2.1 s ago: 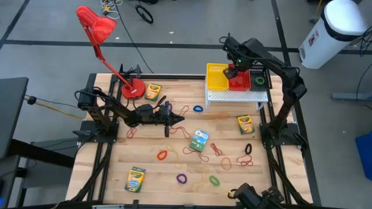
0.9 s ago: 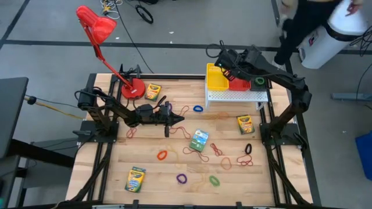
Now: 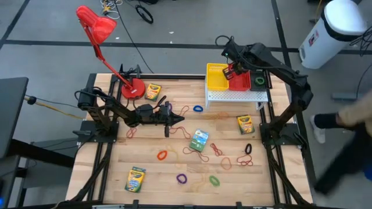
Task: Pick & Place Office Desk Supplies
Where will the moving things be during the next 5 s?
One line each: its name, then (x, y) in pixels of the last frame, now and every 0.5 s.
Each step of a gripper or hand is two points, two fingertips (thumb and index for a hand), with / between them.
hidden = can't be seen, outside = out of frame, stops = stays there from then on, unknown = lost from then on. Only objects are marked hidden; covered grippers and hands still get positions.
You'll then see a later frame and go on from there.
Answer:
robot's left gripper: (184, 118)/(184, 119) (184, 118)/(184, 119) (184, 118)/(184, 119) (184, 118)/(184, 119) (184, 117)/(184, 118) (188, 127)/(188, 127) (184, 140)/(184, 142) (174, 148)/(174, 149) (174, 146)/(174, 151) (175, 148)/(175, 152) (176, 149)/(176, 154)
robot's right gripper: (238, 70)/(240, 68) (240, 76)/(246, 72) (241, 75)/(248, 69) (222, 92)/(223, 91) (214, 110)/(214, 109) (215, 119)/(215, 118) (219, 120)/(219, 119) stops

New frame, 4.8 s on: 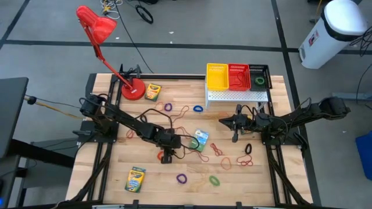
yellow rubber band: (172, 153) hidden hidden hidden (202, 130) (205, 130) (202, 132) (202, 132) (204, 121) (210, 98) hidden
robot's left gripper: (176, 148)/(176, 153) (175, 150)/(175, 152) (177, 139)/(177, 140) (195, 129)/(195, 130) (204, 124)/(204, 124) (206, 125)/(206, 125) (202, 122)/(203, 125) (187, 126)/(188, 131) (173, 118)/(174, 123) (177, 113)/(177, 115) (177, 117)/(177, 117)
robot's right gripper: (219, 121)/(219, 120) (219, 121)/(219, 120) (219, 121)/(219, 120) (218, 126)/(218, 124) (210, 135)/(210, 129) (201, 132)/(201, 126) (201, 130)/(201, 129) (201, 129)/(201, 129) (198, 124)/(198, 124) (209, 87)/(209, 87) (236, 62)/(236, 62)

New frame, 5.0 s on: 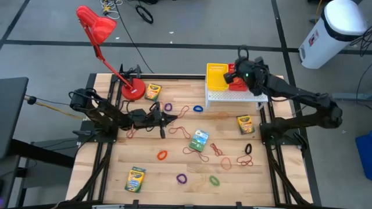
robot's left gripper: (177, 117)/(177, 117) (177, 116)/(177, 117) (177, 116)/(177, 117) (178, 120)/(178, 121) (178, 126)/(178, 127) (183, 134)/(183, 135) (187, 136)/(188, 140) (187, 136)/(187, 139) (187, 136)/(187, 139) (187, 136)/(187, 139) (187, 141)/(187, 146)
robot's right gripper: (236, 62)/(236, 62) (235, 66)/(238, 65) (234, 69)/(242, 67) (217, 88)/(217, 88) (210, 122)/(210, 122) (212, 137)/(213, 135) (212, 137)/(214, 132) (208, 136)/(209, 131) (206, 133)/(207, 132) stops

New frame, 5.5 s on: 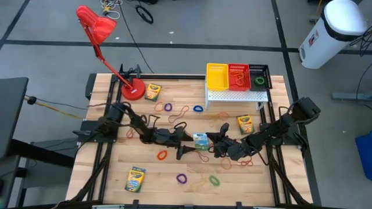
crayon box: (201, 142) (199, 143) (192, 133) (190, 122) (194, 118) (194, 118) (194, 118) (193, 118) (192, 120) (188, 121) (188, 121)
robot's left gripper: (196, 140)/(196, 149) (200, 143)/(200, 148) (197, 133)/(198, 138) (188, 117)/(190, 120) (191, 116)/(192, 119) (191, 116)/(192, 118) (191, 116)/(193, 118) (191, 118)/(193, 122) (188, 126)/(190, 132) (175, 128)/(178, 133) (178, 127)/(179, 131)
robot's right gripper: (206, 134)/(206, 134) (206, 134)/(206, 134) (212, 129)/(217, 123) (203, 133)/(206, 128) (201, 128)/(205, 128) (199, 120)/(203, 122) (193, 120)/(197, 121) (194, 120)/(197, 121) (195, 120)/(198, 119) (199, 125)/(202, 123) (197, 126)/(201, 125)

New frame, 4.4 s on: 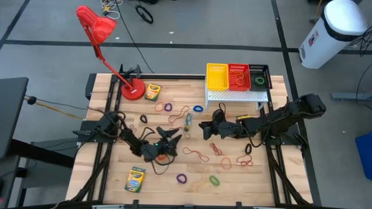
crayon box: (188, 121) (188, 121) (188, 121) (188, 121) (189, 121) hidden hidden hidden (212, 128) stops
robot's left gripper: (178, 129)/(181, 134) (178, 128)/(179, 132) (178, 127)/(179, 130) (178, 127)/(179, 131) (178, 127)/(179, 131) (178, 127)/(179, 131) (178, 131)/(178, 135) (184, 126)/(184, 128) (183, 119)/(183, 120) stops
robot's right gripper: (199, 125)/(201, 123) (198, 125)/(201, 124) (190, 121)/(198, 122) (183, 120)/(192, 120) (185, 121)/(192, 121) (193, 122)/(196, 119) (207, 131)/(208, 126) (214, 134)/(215, 129) (213, 135)/(215, 125) (212, 134)/(213, 128) (213, 130)/(213, 126)

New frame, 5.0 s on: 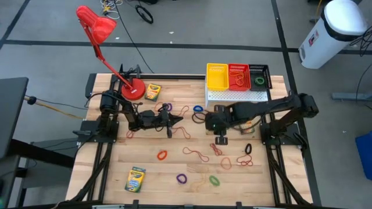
crayon box: (211, 126) (213, 106) (214, 87) (216, 67) stops
human hand: outside outside outside (253, 199)/(250, 192) (249, 197)/(248, 189) (245, 194)/(247, 187) (242, 193)/(247, 185) (241, 194)/(249, 186) outside outside outside
robot's left gripper: (183, 118)/(183, 118) (183, 118)/(183, 119) (183, 118)/(183, 119) (183, 118)/(183, 119) (183, 119)/(183, 119) (183, 119)/(183, 119) (183, 119)/(183, 120) (183, 119)/(183, 120) (189, 119)/(189, 119) (183, 116)/(184, 116) (169, 112)/(171, 115)
robot's right gripper: (213, 130)/(213, 126) (219, 80)/(219, 75) (217, 69)/(217, 65) (218, 69)/(218, 65) (217, 68)/(217, 64) (216, 68)/(217, 63) (215, 67)/(216, 59) (218, 61)/(219, 52) (219, 80)/(219, 79) (213, 108)/(213, 108) (214, 119)/(214, 118)

